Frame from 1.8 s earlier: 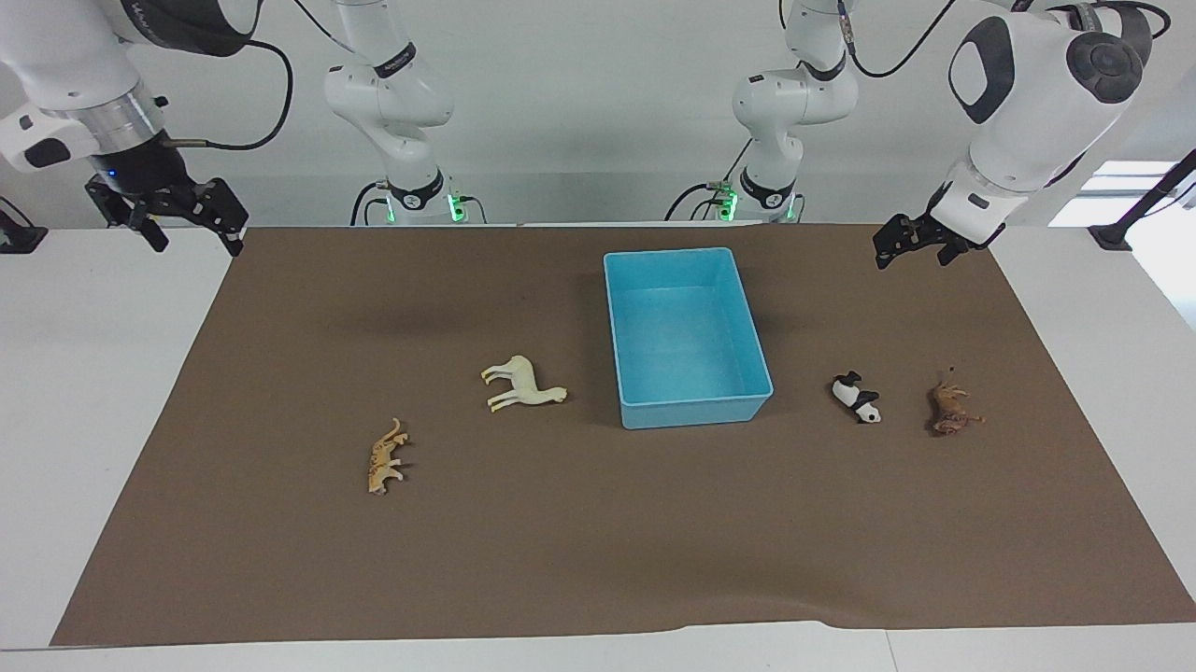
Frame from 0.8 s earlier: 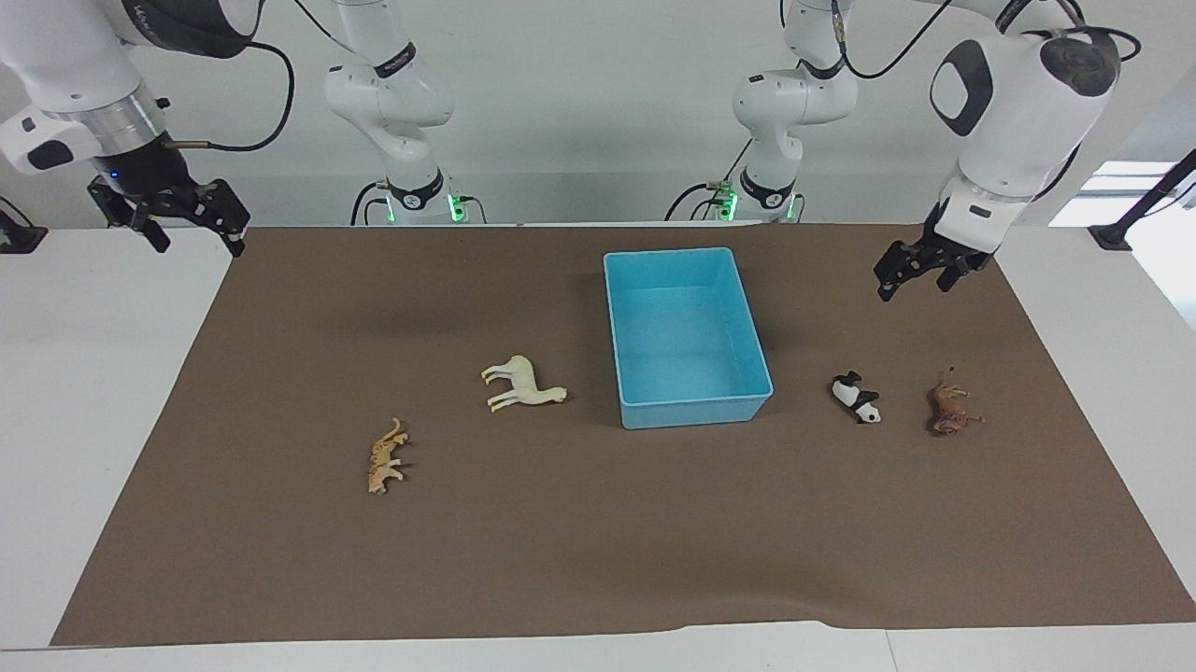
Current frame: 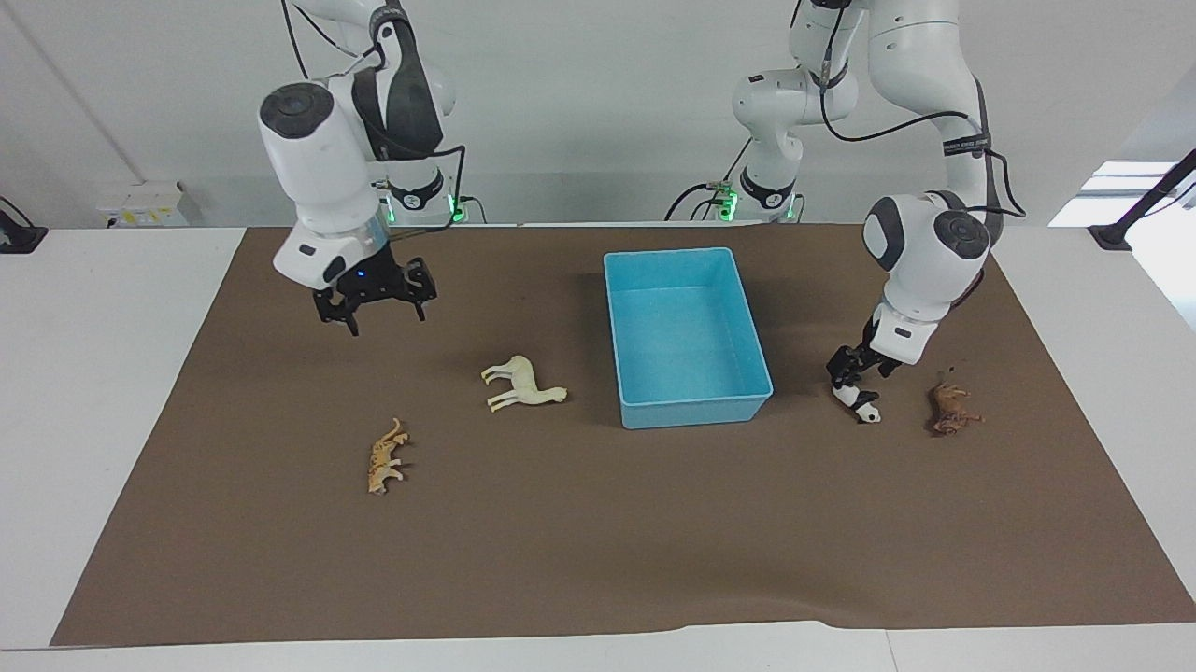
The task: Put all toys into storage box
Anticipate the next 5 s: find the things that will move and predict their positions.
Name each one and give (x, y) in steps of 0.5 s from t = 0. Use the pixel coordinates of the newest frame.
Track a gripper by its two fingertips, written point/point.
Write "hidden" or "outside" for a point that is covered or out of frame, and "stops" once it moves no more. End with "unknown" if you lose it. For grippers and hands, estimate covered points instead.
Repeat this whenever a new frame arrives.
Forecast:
black and white toy panda: (856, 398) (856, 398) (860, 398) (870, 397) (840, 371) (746, 326) (707, 314) (690, 339) (686, 349) stops
cream toy horse: (521, 385) (521, 385) (523, 385) (524, 385) (527, 384) (529, 381) (529, 381) (525, 385) (522, 368) (568, 355) (668, 363)
robot's left gripper: (839, 386)/(882, 375) (833, 390)/(873, 376) (832, 394)/(866, 382) (844, 395)/(862, 387) (812, 357)/(831, 345) (698, 314)/(718, 304) (707, 305)/(753, 284) (867, 339)/(915, 325) (950, 394)/(1006, 385) (972, 422)/(1028, 418) (953, 421)/(1008, 419)
robot's right gripper: (356, 331)/(417, 318) (439, 383)/(492, 364) (481, 384)/(532, 369) (502, 399)/(550, 385) (502, 394)/(550, 382) (498, 382)/(545, 373) (502, 383)/(546, 375) (511, 391)/(533, 387) (501, 364)/(526, 362) (619, 333)/(646, 330) (648, 350)/(684, 347)

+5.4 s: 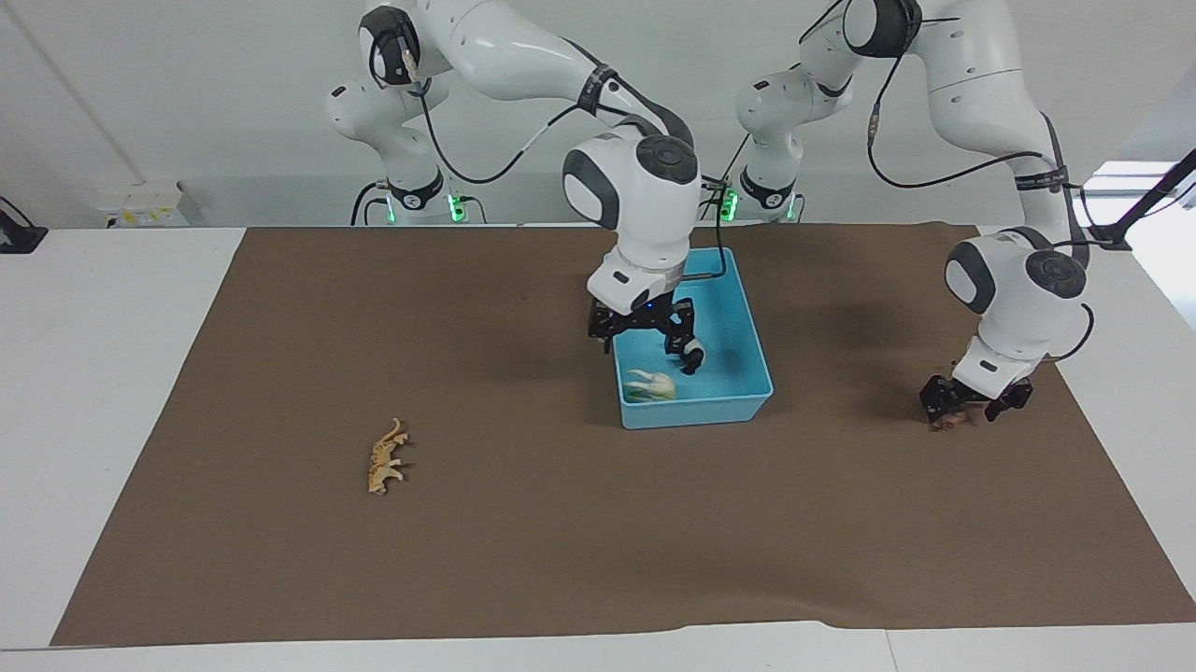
brown toy lion: (953, 409) (955, 411) (957, 414) (849, 383) (723, 359) (716, 375) stops
orange toy tiger: (387, 459) (387, 459) (387, 459) (386, 460) (382, 462) (377, 465) (387, 454) (517, 414) (669, 363) (692, 376) (693, 380)
robot's left gripper: (936, 417)/(989, 416) (930, 418)/(976, 418) (956, 420)/(966, 420) (835, 402)/(842, 399) (697, 349)/(715, 343) (708, 351)/(758, 333) (837, 310)/(890, 292) (864, 303)/(919, 288) (897, 287)/(953, 275) (897, 276)/(952, 265) (895, 277)/(950, 267)
robot's right gripper: (608, 351)/(664, 351) (430, 412)/(491, 424) (344, 458)/(399, 469) (345, 461)/(400, 465) (350, 464)/(403, 468) (371, 469)/(391, 470) (376, 455)/(396, 455) (556, 401)/(577, 401) (668, 363)/(686, 362) (631, 365)/(685, 365) (482, 386)/(548, 388)

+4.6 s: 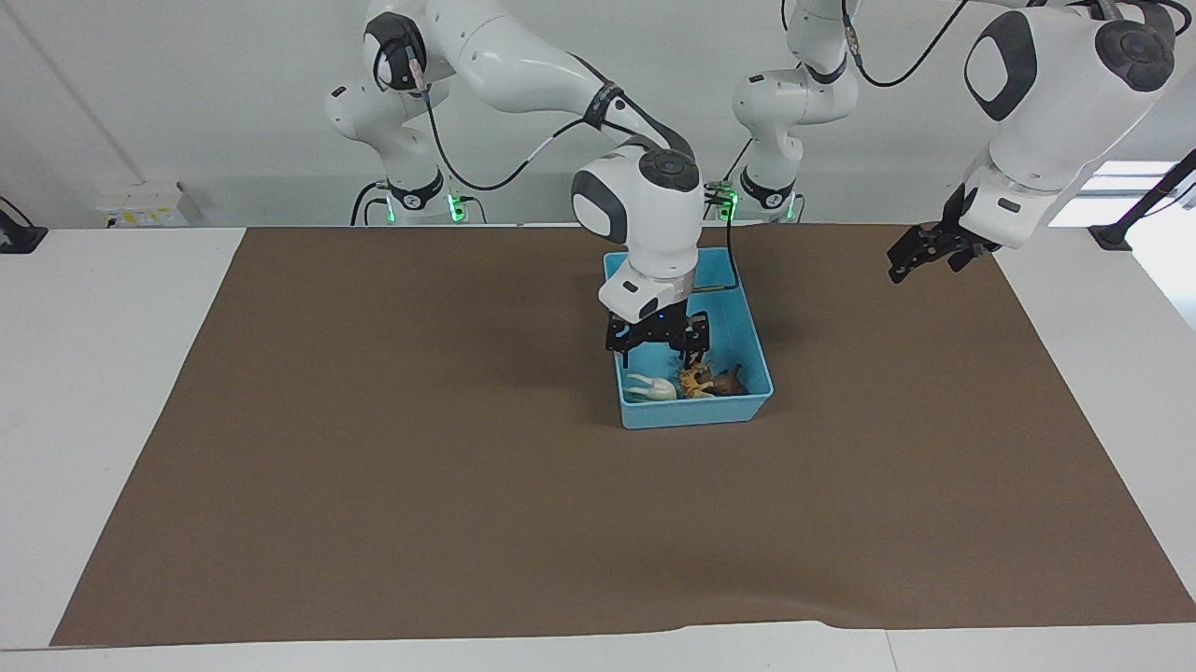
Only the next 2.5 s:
robot's left gripper: (898, 277)/(953, 266) (896, 275)/(951, 264) (895, 257)/(952, 246) (884, 257)/(942, 248) (891, 265)/(949, 257) (899, 266)/(957, 256)
robot's right gripper: (625, 366)/(681, 367) (436, 391)/(505, 392) (245, 369)/(317, 378) (185, 265)/(255, 269) stops

